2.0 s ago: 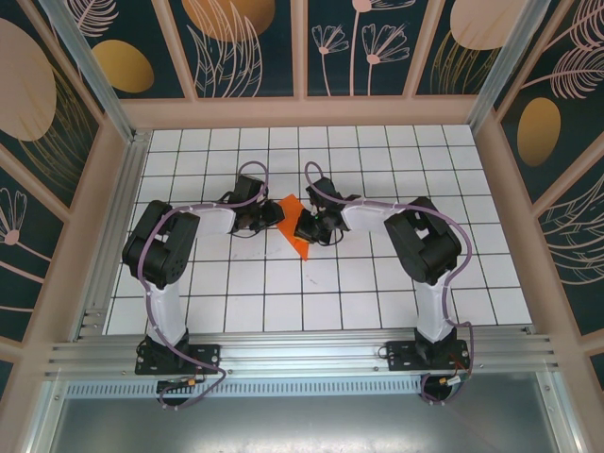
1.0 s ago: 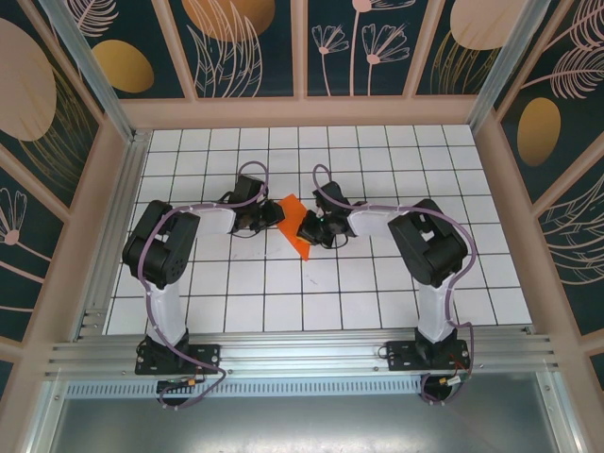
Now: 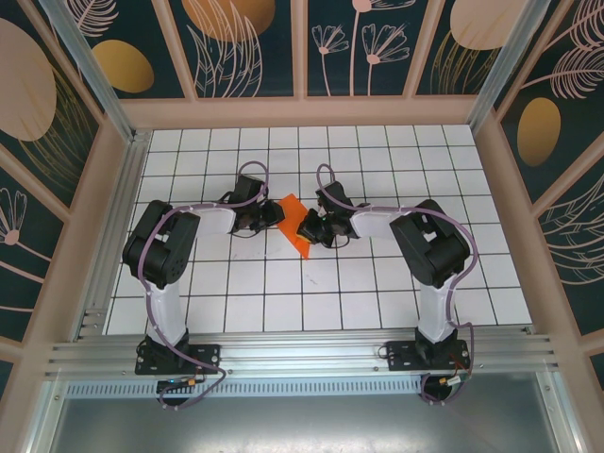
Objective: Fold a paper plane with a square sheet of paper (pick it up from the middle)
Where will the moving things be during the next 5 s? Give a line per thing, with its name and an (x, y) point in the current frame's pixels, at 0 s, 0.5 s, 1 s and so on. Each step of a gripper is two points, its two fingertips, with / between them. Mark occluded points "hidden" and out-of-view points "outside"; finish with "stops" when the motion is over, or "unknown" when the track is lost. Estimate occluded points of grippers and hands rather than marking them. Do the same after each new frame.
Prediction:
robot's left gripper: (278, 219)/(282, 217) (278, 219)/(282, 217) (277, 219)/(283, 216) (280, 224)/(286, 221) (284, 231)/(290, 228) (285, 232)/(292, 228) (292, 233)/(297, 230) (293, 233)/(293, 232) stops
robot's right gripper: (299, 235)/(300, 235) (299, 235)/(300, 236) (295, 231)/(301, 237) (294, 230)/(301, 236) (300, 234)/(301, 236) (301, 236)/(302, 236) (304, 235)/(304, 235) (304, 234)/(304, 236) (307, 227)/(311, 230) (309, 218)/(316, 222) (306, 216)/(314, 220)

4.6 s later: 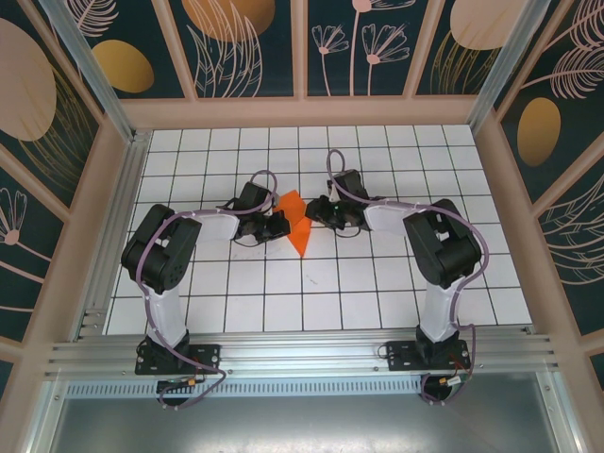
robot's right gripper: (307, 214)/(314, 218) (305, 216)/(313, 220) (301, 215)/(311, 219) (301, 215)/(311, 219) (301, 215)/(311, 219) (301, 215)/(311, 219) (305, 216)/(315, 220) (290, 238)/(292, 238) (290, 248)/(292, 249) stops

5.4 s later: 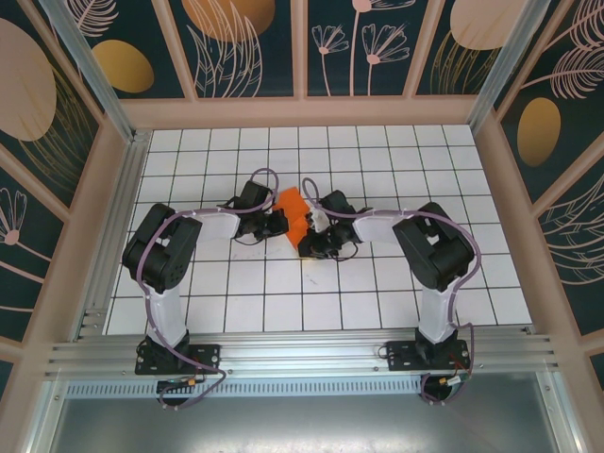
robot's left gripper: (286, 228)/(286, 228) (286, 228)/(286, 228) (286, 228)/(286, 228) (282, 215)/(284, 214) (290, 231)/(291, 231) stops
robot's right gripper: (299, 256)/(301, 256) (297, 241)/(299, 241) (298, 246)/(299, 246) (297, 246)/(299, 246) (297, 246)/(299, 246) (296, 241)/(298, 242) (297, 229)/(298, 229) (303, 218)/(303, 218) (307, 210)/(308, 210) (302, 209)/(303, 209) (301, 225)/(302, 225)

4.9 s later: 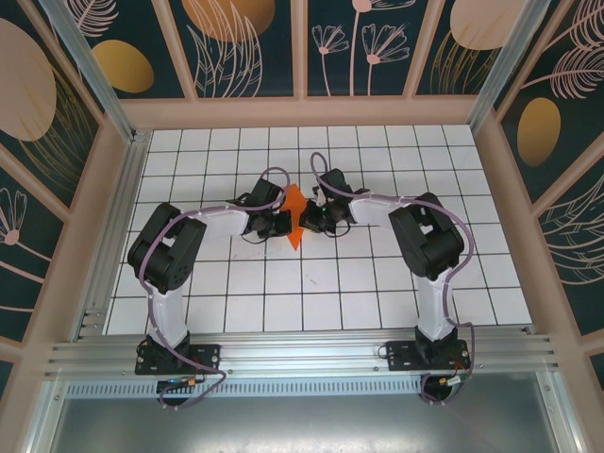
robot's left gripper: (287, 229)/(287, 229) (287, 230)/(288, 230) (288, 230)/(288, 230) (288, 229)/(288, 229) (288, 229)/(288, 229) (288, 229)/(288, 229) (281, 223)/(282, 223) (260, 199)/(264, 198) (257, 201)/(264, 197) (263, 218)/(274, 213) (282, 226)/(291, 223)
robot's right gripper: (301, 226)/(302, 226) (302, 221)/(303, 221) (310, 210)/(311, 210) (318, 212)/(318, 212) (301, 235)/(301, 235) (295, 246)/(295, 246) (296, 246)/(296, 246) (295, 244)/(295, 244) (294, 241)/(298, 243) (313, 195)/(326, 201) (311, 197)/(326, 203)

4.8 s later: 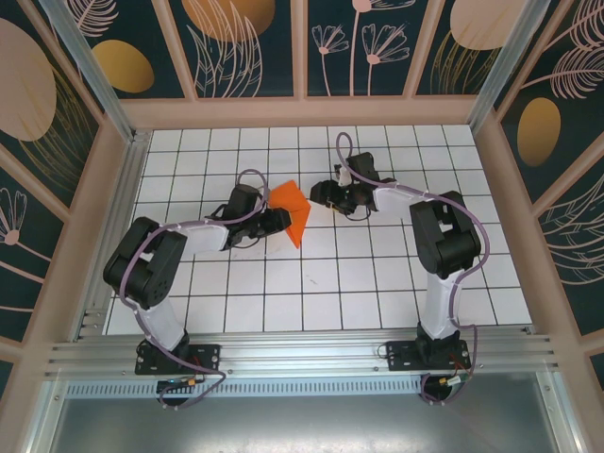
orange folded paper: (290, 210) (290, 209) (292, 208) (292, 208) (292, 208) (292, 208) (294, 211) (307, 220) (317, 229) stops
robot's left gripper: (278, 224)/(289, 220) (290, 219)/(292, 219) (293, 216)/(293, 216) (294, 217)/(294, 217) (294, 217)/(294, 217) (292, 217)/(292, 217) (282, 219)/(285, 218) (274, 218)/(284, 216) (292, 241)/(308, 244) (305, 246)/(317, 253) (313, 251)/(320, 257)
robot's right gripper: (311, 198)/(326, 204) (312, 198)/(326, 205) (308, 205)/(318, 209) (306, 213)/(314, 216) (303, 210)/(309, 212) (301, 207)/(304, 208) (303, 210)/(303, 210) (317, 225)/(317, 225) (329, 236)/(329, 236) (333, 242)/(333, 242) (330, 236)/(330, 236)

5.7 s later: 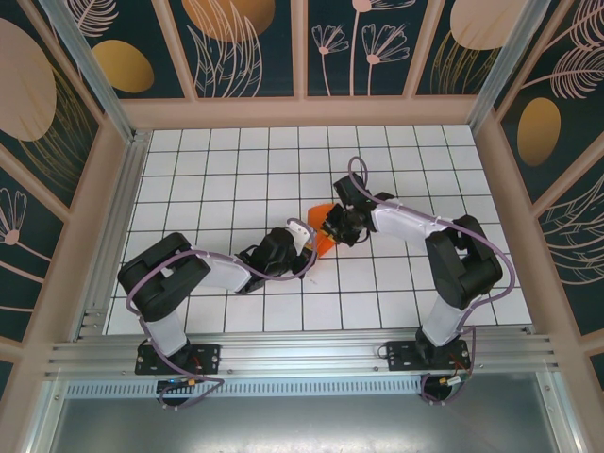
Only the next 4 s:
robot's left gripper: (314, 251)/(316, 253) (313, 254)/(313, 254) (312, 254)/(313, 255) (305, 238)/(315, 242) (317, 234)/(322, 233) (323, 237)/(326, 236) (318, 244)/(319, 244) stops
robot's right gripper: (326, 233)/(328, 235) (326, 222)/(333, 228) (329, 231)/(329, 231) (334, 233)/(334, 233) (344, 237)/(344, 237) (349, 229)/(350, 229) (347, 226)/(347, 226) (331, 222)/(331, 222) (323, 221)/(323, 221)

